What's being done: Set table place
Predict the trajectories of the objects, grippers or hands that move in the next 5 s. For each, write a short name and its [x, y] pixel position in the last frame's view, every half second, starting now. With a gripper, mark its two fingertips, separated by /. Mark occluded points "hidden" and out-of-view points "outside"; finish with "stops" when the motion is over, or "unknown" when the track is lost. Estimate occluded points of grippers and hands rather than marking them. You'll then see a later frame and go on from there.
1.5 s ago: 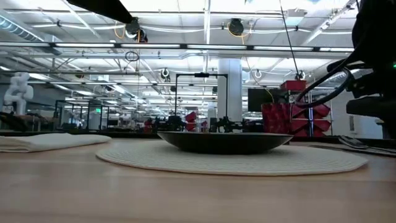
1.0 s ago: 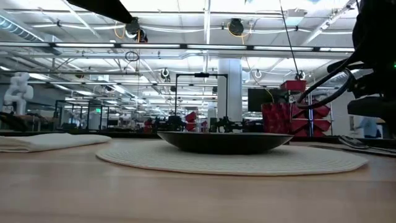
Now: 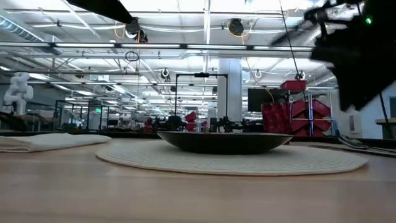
left gripper: [132, 20]/[129, 23] [129, 21]/[126, 24] [126, 22]/[123, 24] [59, 34]/[42, 37] outside outside outside outside outside outside outside
right gripper: [343, 111]/[358, 110] outside outside outside outside outside outside outside outside outside [139, 39]/[123, 5]

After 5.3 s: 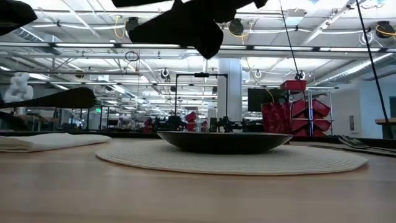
metal fork: [31, 102] [74, 73] [73, 58] [71, 42] [73, 40] [74, 40] [71, 55] [69, 116] [73, 153] [76, 155] [78, 157]
left gripper: outside [38, 78]/[22, 90] [46, 60]/[28, 71] [53, 42]/[33, 51] [53, 39]/[33, 48] [53, 37]/[33, 45] [49, 39]/[26, 57] [38, 48]/[12, 94] outside outside [5, 149]/[1, 162]
right gripper: [129, 36]/[114, 4] [102, 71]/[97, 59] [109, 58]/[105, 49] [115, 45]/[112, 39] [117, 42]/[114, 36] [119, 43]/[116, 36] [115, 61]/[112, 54] [111, 119]/[107, 112] [121, 155]/[118, 148] [126, 158]/[122, 151] [130, 160]/[126, 154]

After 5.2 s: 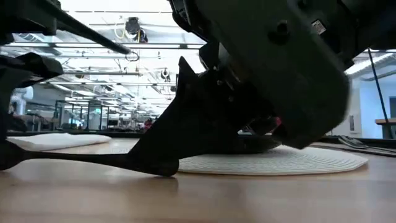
metal fork: [79, 158] [106, 130] [135, 100] [149, 80] [159, 61] [168, 42] [174, 27] [173, 25] [169, 18] [166, 12] hidden
left gripper: [5, 149]/[1, 162] [43, 137]/[36, 145] [86, 106]/[81, 111] [103, 81]/[100, 85] [113, 57]/[111, 62] [124, 34]/[123, 39] [129, 25]/[127, 30] [125, 22]/[124, 30] [112, 11]/[124, 27] [102, 1]/[125, 25] outside
right gripper: [131, 161]/[127, 155] [128, 123]/[107, 113] [121, 48]/[137, 21] [124, 39]/[139, 9] [130, 50]/[131, 20] [136, 61]/[124, 31] [121, 34]/[114, 12] [121, 32]/[121, 23] [118, 22]/[117, 14] [115, 14]/[113, 6] outside

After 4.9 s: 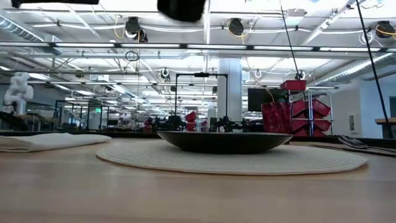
metal fork: hidden hidden hidden hidden hidden hidden hidden hidden [37, 4] [44, 21] [41, 72]
left gripper: outside outside outside outside outside outside outside outside outside [65, 28]/[71, 22] [63, 73]/[69, 68]

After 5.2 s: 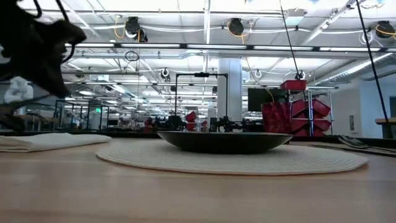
metal fork: [38, 100] [47, 126] [58, 128] [54, 135] [53, 136] [54, 136] [59, 136] [56, 136] stops
left gripper: [62, 98]/[69, 94] [62, 123]/[67, 121] [77, 126]/[82, 124] [73, 135]/[78, 134] [66, 136]/[76, 136] [62, 136]/[78, 136] [64, 137]/[80, 136] [61, 136]/[76, 136] [55, 137]/[68, 136] [59, 135]/[70, 133] [64, 136]/[74, 134]

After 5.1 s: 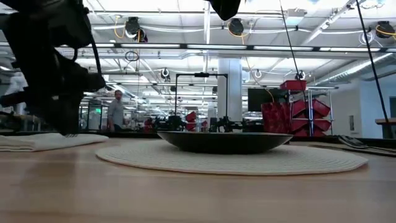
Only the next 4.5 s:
metal fork: [54, 134] [66, 134] [68, 134] [68, 134] [70, 134] [71, 134] [71, 134] [71, 134] [71, 134] [67, 134]
left gripper: [66, 136]/[75, 134] [79, 138]/[89, 139] [70, 135]/[80, 133] [55, 134]/[66, 133] [62, 138]/[73, 138] [64, 138]/[75, 138] [64, 135]/[75, 135] [55, 136]/[66, 135] [43, 139]/[56, 138] [39, 139]/[51, 138]

